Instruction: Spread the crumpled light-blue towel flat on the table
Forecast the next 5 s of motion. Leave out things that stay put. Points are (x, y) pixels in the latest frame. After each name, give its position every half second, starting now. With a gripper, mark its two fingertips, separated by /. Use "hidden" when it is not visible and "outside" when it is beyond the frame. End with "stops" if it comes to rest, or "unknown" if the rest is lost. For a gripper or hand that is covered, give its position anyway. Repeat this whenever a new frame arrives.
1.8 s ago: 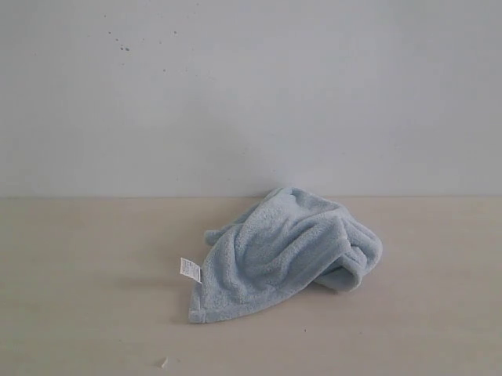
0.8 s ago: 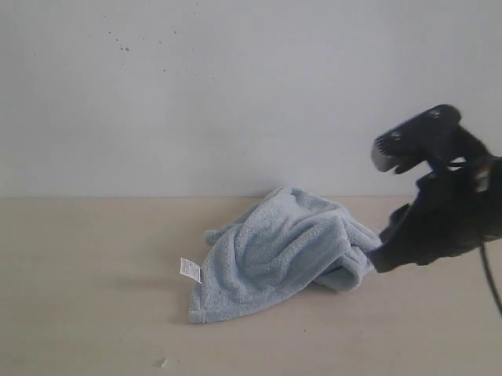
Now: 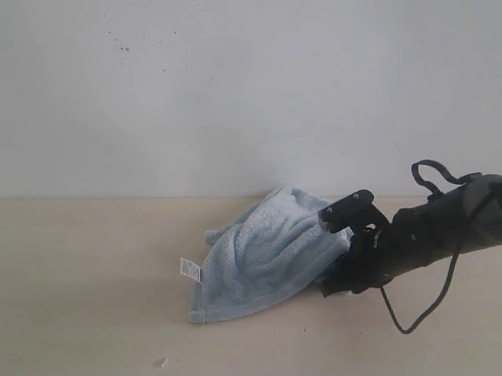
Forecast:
light-blue towel: (279, 252) (318, 260) (396, 282) (426, 294) (418, 305) (409, 321) (409, 321) (409, 321) (409, 321) (409, 321) (398, 321)
right gripper: (320, 282)/(336, 265) (349, 243)/(360, 233) (413, 194)/(421, 187) (451, 164)/(460, 157) (413, 209)/(422, 200) (385, 267)/(390, 247) (428, 244)/(430, 213) outside outside outside outside

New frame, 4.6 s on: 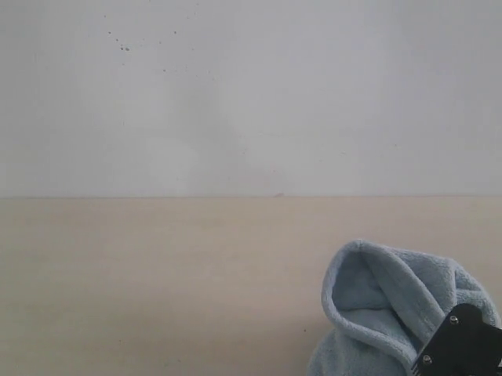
light-blue towel: (409, 321) (395, 321) (384, 317) (383, 325) stops
right gripper: outside outside (369, 274)/(376, 265) (384, 329)/(387, 304) (428, 374)/(435, 360) (423, 374)/(431, 361) (419, 374)/(427, 363) (417, 373)/(425, 361) (417, 370)/(424, 357) (409, 373)/(417, 360) (400, 374)/(409, 367)

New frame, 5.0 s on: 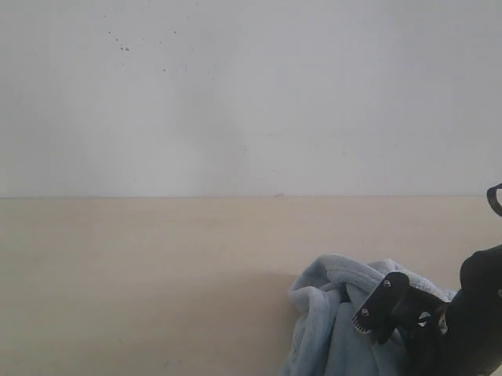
light-blue towel: (383, 325) (384, 324) (397, 319) (402, 318) (402, 316) stops
right gripper: (400, 374)/(409, 367) (422, 349)/(430, 337) outside outside outside outside outside outside (497, 286)/(500, 278) (494, 284)/(500, 276) (491, 282)/(499, 274)

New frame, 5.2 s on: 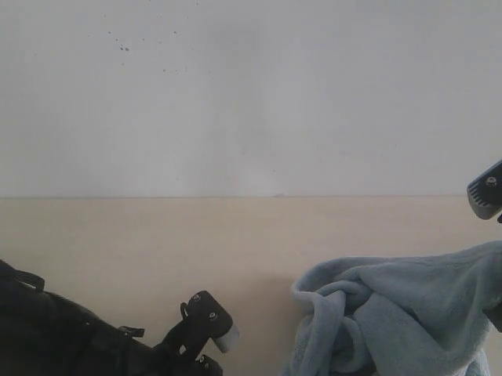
light-blue towel: (402, 313) (402, 313) (393, 316) (286, 288) (257, 254) (253, 266) (239, 291) (159, 314) (78, 337) hidden hidden
left gripper: outside outside (210, 362)/(218, 371) (78, 184)/(85, 196) outside outside outside outside outside outside outside

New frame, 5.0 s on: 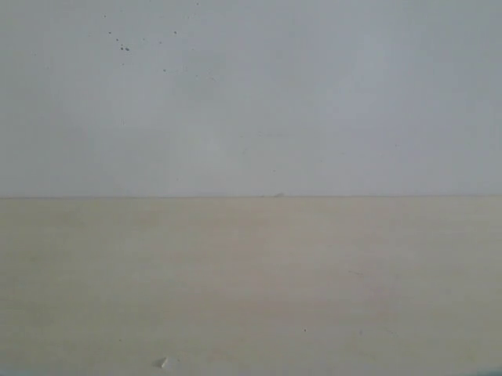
light-blue towel: hidden (267, 341) hidden (260, 334) (264, 342) (251, 325) (245, 315) stops
right gripper: outside outside outside outside outside (469, 231)/(482, 229) (435, 204)/(474, 221) (438, 210)/(471, 227) (455, 247)/(491, 266) (454, 337)/(487, 360) (455, 366)/(488, 374)
left gripper: outside outside outside outside outside (27, 251)/(35, 262) (36, 231)/(39, 239) (35, 244)/(44, 247) (0, 248)/(19, 237) (0, 333)/(24, 325) (0, 365)/(20, 357)

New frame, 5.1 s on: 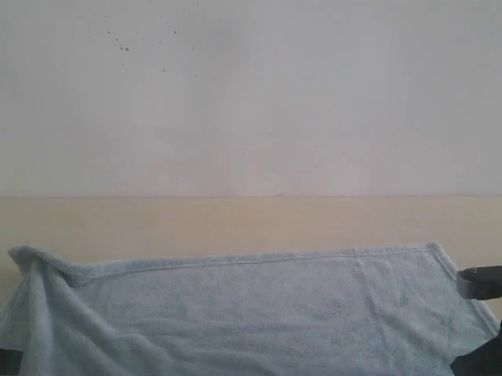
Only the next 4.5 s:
left gripper: (0, 370)/(19, 362) (0, 370)/(19, 362) (0, 372)/(17, 365) (0, 356)/(28, 349) outside outside outside outside outside outside

